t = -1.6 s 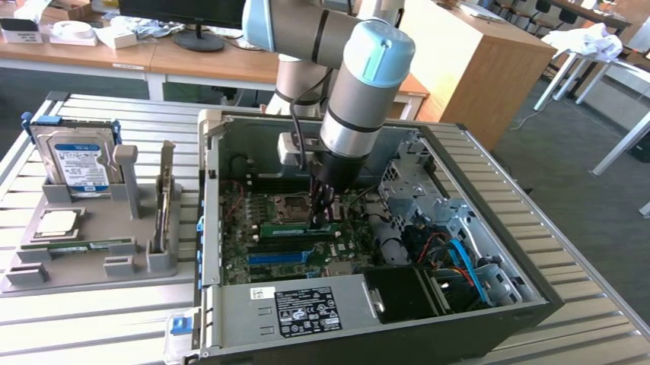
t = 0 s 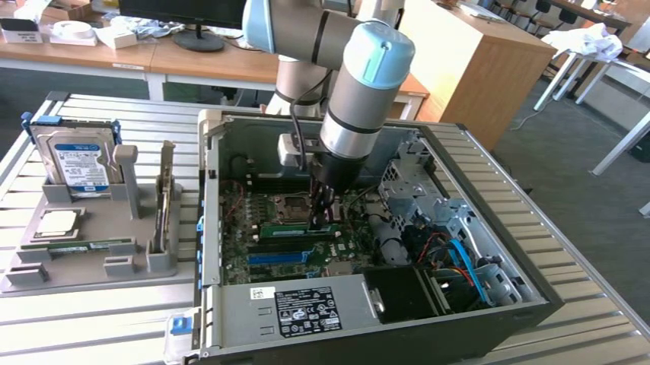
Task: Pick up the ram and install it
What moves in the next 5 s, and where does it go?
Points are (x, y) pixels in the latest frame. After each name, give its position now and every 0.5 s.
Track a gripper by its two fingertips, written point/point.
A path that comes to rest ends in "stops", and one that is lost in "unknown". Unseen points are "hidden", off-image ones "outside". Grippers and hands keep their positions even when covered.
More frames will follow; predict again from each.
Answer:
black robot gripper: (315, 230)/(315, 227) (315, 231)/(315, 227) (315, 231)/(315, 228) (315, 231)/(315, 228) (315, 231)/(315, 228) (315, 231)/(315, 228) (315, 233)/(315, 226) (315, 234)/(315, 223) (317, 228)/(317, 217) (319, 222)/(318, 211) (321, 216)/(320, 206)

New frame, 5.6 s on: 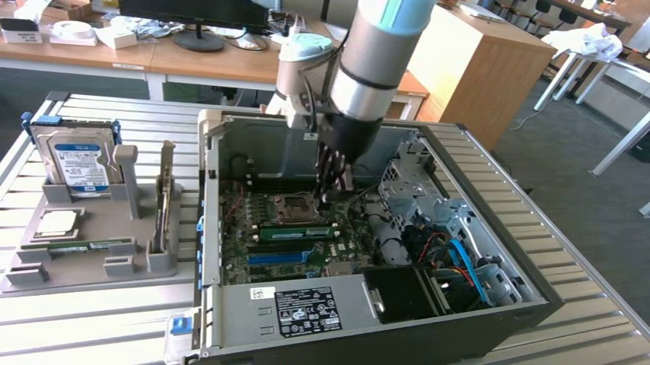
black robot gripper: (323, 209)/(322, 199) (326, 200)/(325, 190) (329, 192)/(327, 182) (331, 183)/(330, 174) (333, 174)/(332, 165) stops

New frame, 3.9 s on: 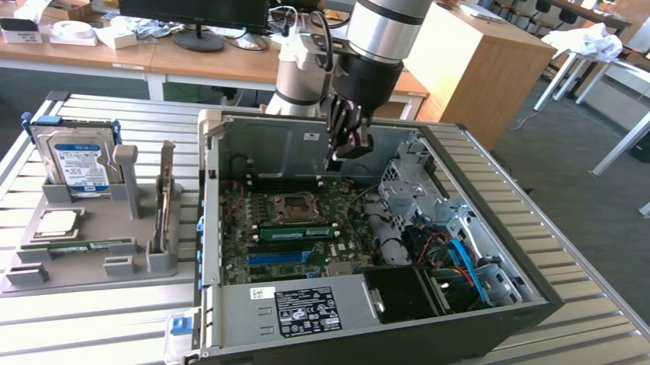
black robot gripper: (333, 170)/(332, 162) (333, 170)/(332, 162) (333, 170)/(332, 162) (335, 170)/(334, 162) (338, 169)/(337, 161) (341, 169)/(340, 161) (344, 169)/(343, 161) (347, 169)/(345, 161) stops

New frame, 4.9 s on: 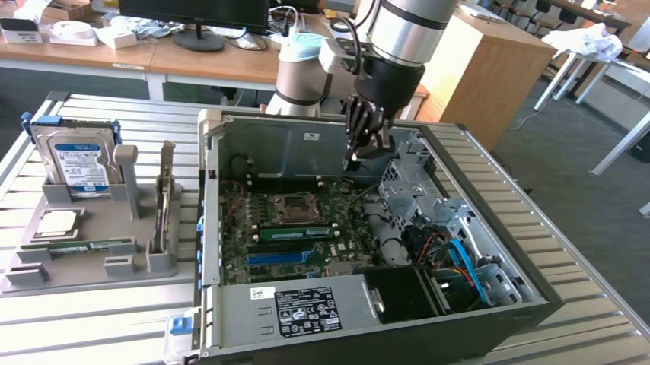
black robot gripper: (351, 170)/(349, 162) (351, 171)/(349, 163) (351, 173)/(349, 165) (350, 175)/(348, 167) (350, 178)/(347, 169) (349, 179)/(347, 170) (348, 181)/(346, 172) stops

